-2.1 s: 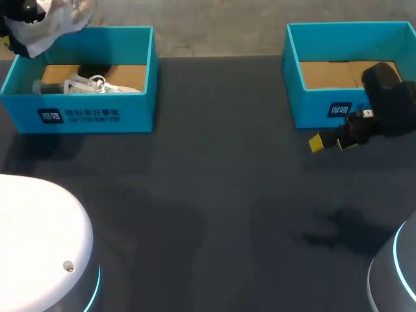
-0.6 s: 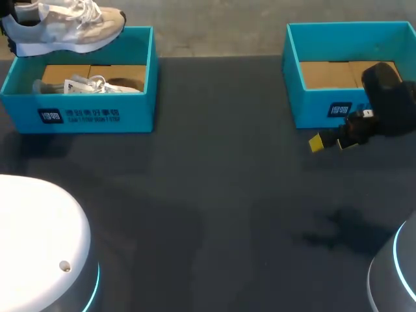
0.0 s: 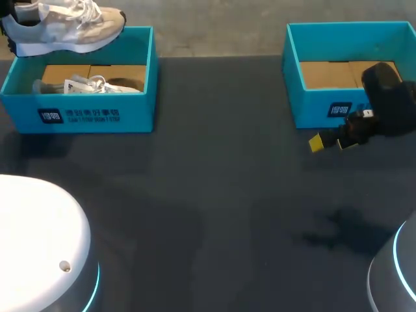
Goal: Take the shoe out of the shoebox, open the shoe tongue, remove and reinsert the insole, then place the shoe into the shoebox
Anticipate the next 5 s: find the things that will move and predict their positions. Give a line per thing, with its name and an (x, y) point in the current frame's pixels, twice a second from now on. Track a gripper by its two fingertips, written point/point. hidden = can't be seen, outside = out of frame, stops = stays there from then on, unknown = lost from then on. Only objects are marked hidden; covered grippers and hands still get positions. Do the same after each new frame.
white sneaker with beige toe: (64, 27) (65, 29) (70, 33) (75, 38) (78, 43) (80, 47) (85, 52) (91, 57) (98, 63) stops
robot's left gripper: (9, 32)/(2, 32) (9, 33)/(2, 33) (10, 30)/(4, 30) (25, 39)/(19, 39) (33, 44)/(27, 44) (34, 49)/(28, 48) (38, 53)/(32, 53) (52, 61)/(46, 60) (59, 69)/(54, 68) (60, 71)/(55, 70) (66, 68)/(41, 66)

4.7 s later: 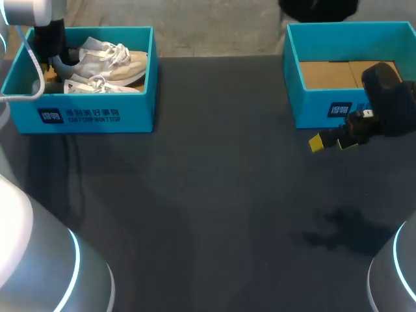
robot's left gripper: (63, 71)/(50, 70) (67, 65)/(39, 63) (64, 50)/(35, 49) (58, 45)/(28, 46) (50, 53)/(19, 53) (45, 62)/(13, 61) (41, 70)/(15, 69) (40, 85)/(16, 84) (44, 94)/(25, 93) (48, 101)/(28, 99) (44, 104)/(33, 103)

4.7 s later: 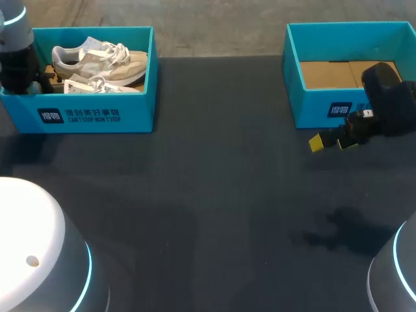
white sneaker with black N logo: (88, 98) (86, 93) (84, 87) (80, 78) (74, 68) (72, 61) (70, 51) (68, 48) (70, 51) (83, 61) (108, 73)
robot's left gripper: (48, 102)/(29, 101) (41, 103)/(35, 103) (37, 98)/(32, 98) (29, 85)/(24, 84) (22, 73)/(16, 72) (18, 62)/(12, 61) (13, 48)/(7, 47) (12, 48)/(6, 47) (11, 50)/(6, 49) (19, 63)/(13, 62) (37, 74)/(31, 73)

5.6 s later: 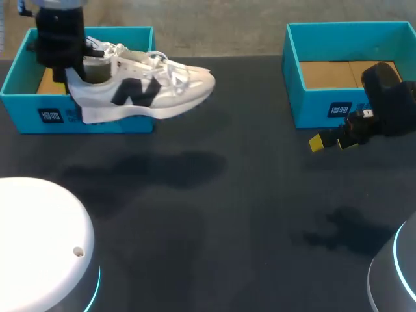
white sneaker with black N logo: (138, 88) (167, 105) (190, 119) (205, 135) (209, 155) (213, 175) (215, 188) (212, 191) stops
robot's left gripper: (75, 94)/(68, 93) (100, 112)/(93, 111) (122, 125)/(115, 124) (139, 139)/(132, 138) (147, 162)/(141, 162) (150, 173)/(145, 172) (156, 185)/(151, 185) (157, 192)/(147, 191) (173, 179)/(137, 184) (157, 170)/(123, 188) (153, 172)/(123, 197)

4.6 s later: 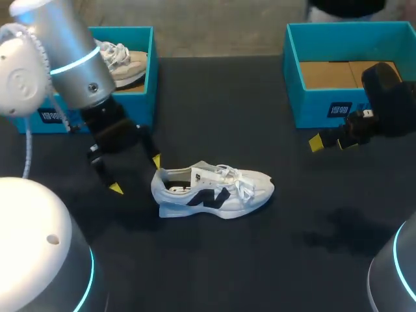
robot's left gripper: (155, 170)/(123, 190) (152, 172)/(123, 198) (152, 173)/(123, 199) (152, 169)/(133, 199) (136, 160)/(130, 189) (139, 173)/(137, 201) (136, 181)/(133, 208) (136, 180)/(132, 208) (136, 180)/(132, 208) (136, 180)/(132, 208) (143, 179)/(139, 206)

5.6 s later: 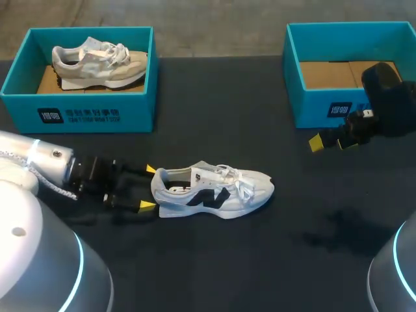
robot's left gripper: (157, 178)/(154, 205) (168, 178)/(166, 205) (174, 179)/(173, 206) (177, 182)/(175, 204) stops
robot's right gripper: (313, 147)/(338, 145) (313, 147)/(338, 145) (313, 147)/(338, 145) (313, 147)/(338, 145) (313, 147)/(338, 145) (313, 147)/(338, 145) (290, 152)/(322, 151) (249, 167)/(286, 164) (235, 169)/(271, 165) (227, 171)/(264, 170) (205, 163)/(243, 163)

